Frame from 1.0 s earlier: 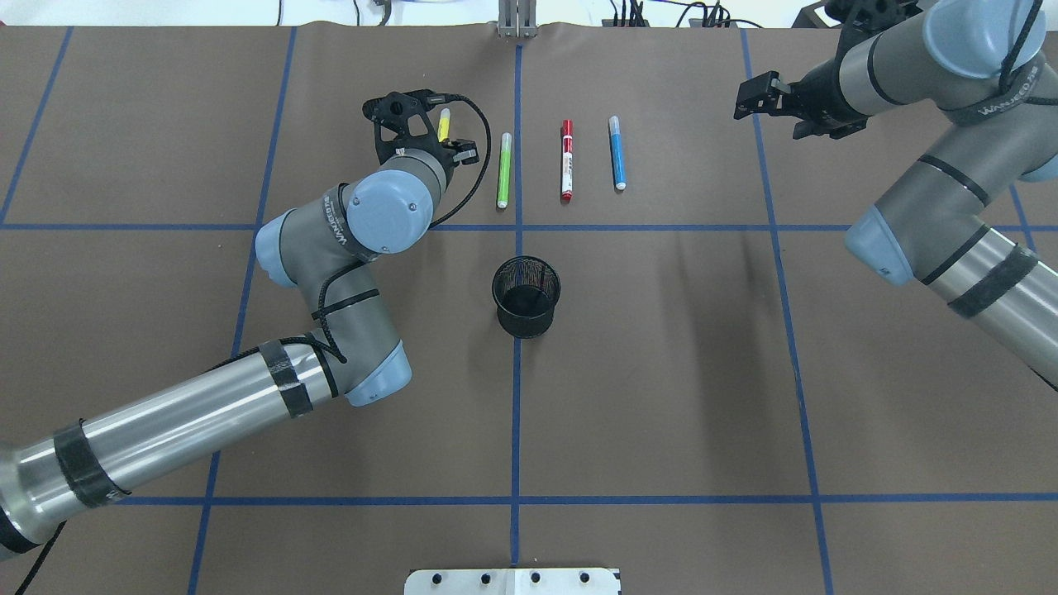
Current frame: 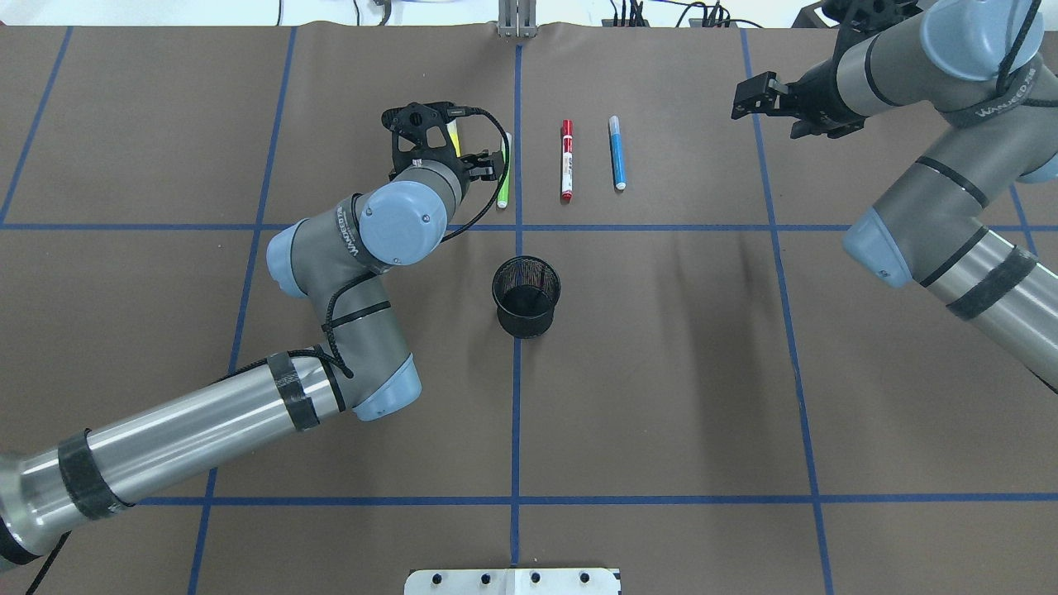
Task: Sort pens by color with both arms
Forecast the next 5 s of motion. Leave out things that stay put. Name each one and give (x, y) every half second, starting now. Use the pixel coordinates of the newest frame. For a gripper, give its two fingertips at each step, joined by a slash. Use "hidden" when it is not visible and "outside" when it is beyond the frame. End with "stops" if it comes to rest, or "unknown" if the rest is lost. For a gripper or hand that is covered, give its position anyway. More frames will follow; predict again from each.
robot's left gripper: (424, 163)/(481, 158) (299, 153)/(366, 162) (65, 151)/(141, 168) outside outside outside outside outside outside outside outside
robot's right gripper: (735, 113)/(790, 131) (768, 102)/(825, 112) (887, 126)/(944, 125) (1014, 153)/outside outside outside outside outside outside stops

